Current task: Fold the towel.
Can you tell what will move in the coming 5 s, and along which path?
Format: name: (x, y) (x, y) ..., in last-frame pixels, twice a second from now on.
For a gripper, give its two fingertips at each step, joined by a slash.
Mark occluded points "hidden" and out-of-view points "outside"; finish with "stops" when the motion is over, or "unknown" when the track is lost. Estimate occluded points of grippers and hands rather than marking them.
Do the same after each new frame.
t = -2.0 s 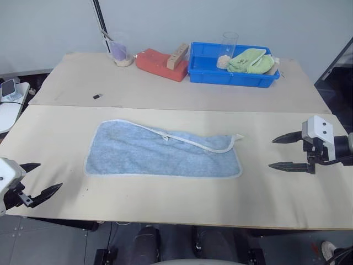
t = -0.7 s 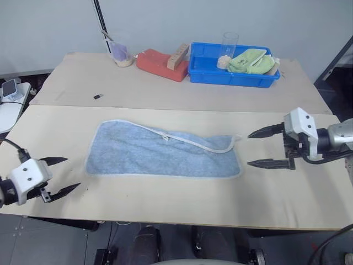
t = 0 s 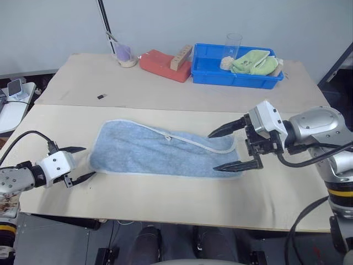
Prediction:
light blue towel: (161, 151) (161, 151) (159, 152) (158, 152) (167, 134) (172, 115) (172, 130) (172, 145) (171, 149) (168, 146) (168, 146)
left gripper: (86, 149)/(96, 172) (94, 164)/(96, 167) (91, 163)/(93, 166) (93, 163)/(95, 166) (96, 122)/(97, 125) (94, 88)/(96, 90) (95, 111)/(96, 113) (95, 134)/(97, 136) (97, 134)/(102, 139) (93, 122)/(108, 137) (77, 106)/(93, 124)
right gripper: (208, 136)/(213, 168) (204, 134)/(208, 165) (228, 158)/(232, 184) (231, 166)/(232, 174) (243, 125)/(243, 128) (253, 90)/(252, 92) (250, 113)/(249, 115) (247, 136)/(245, 138) (247, 134)/(242, 139) (254, 118)/(240, 131) (265, 131)/(249, 145)

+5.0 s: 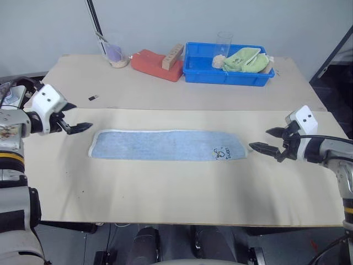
light blue towel: (168, 146) (168, 146) (168, 146) (169, 146) (189, 146) (177, 147) (174, 147) (175, 147) (179, 147) (185, 146) (191, 145)
left gripper: (77, 106)/(93, 124) (137, 129)/(139, 159) (168, 145)/(162, 181) (169, 143)/(165, 178) (171, 139)/(169, 174) (163, 137)/(166, 170) (139, 144)/(155, 162) (122, 157)/(138, 157) (134, 153)/(138, 149) (146, 139)/(149, 138) (158, 125)/(160, 126)
right gripper: (265, 131)/(249, 145) (252, 141)/(235, 149) (244, 145)/(229, 149) (239, 147)/(236, 147) (250, 130)/(247, 131) (204, 141)/(201, 142) (197, 129)/(187, 143) (194, 122)/(187, 145) (197, 123)/(195, 149) (214, 124)/(210, 149) (230, 124)/(226, 150)

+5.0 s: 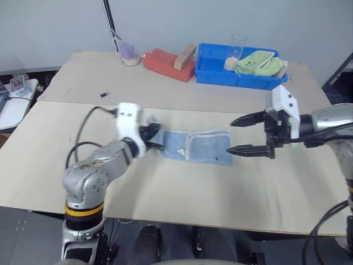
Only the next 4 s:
light blue towel: (191, 145) (203, 146) (207, 146) (202, 146) (206, 147) (221, 139) (243, 130) stops
left gripper: (158, 125)/(160, 126) (215, 140)/(217, 143) (225, 134)/(240, 156) (171, 130)/(174, 158) (155, 136)/(154, 172) (156, 128)/(157, 164) (156, 116)/(159, 150) (147, 113)/(154, 145) (137, 113)/(147, 141)
right gripper: (230, 124)/(226, 150) (252, 134)/(242, 158) (260, 128)/(245, 151) (236, 121)/(219, 134) (231, 131)/(215, 140) (240, 133)/(231, 136) (257, 132)/(255, 130) (270, 118)/(254, 116) (281, 102)/(259, 105)

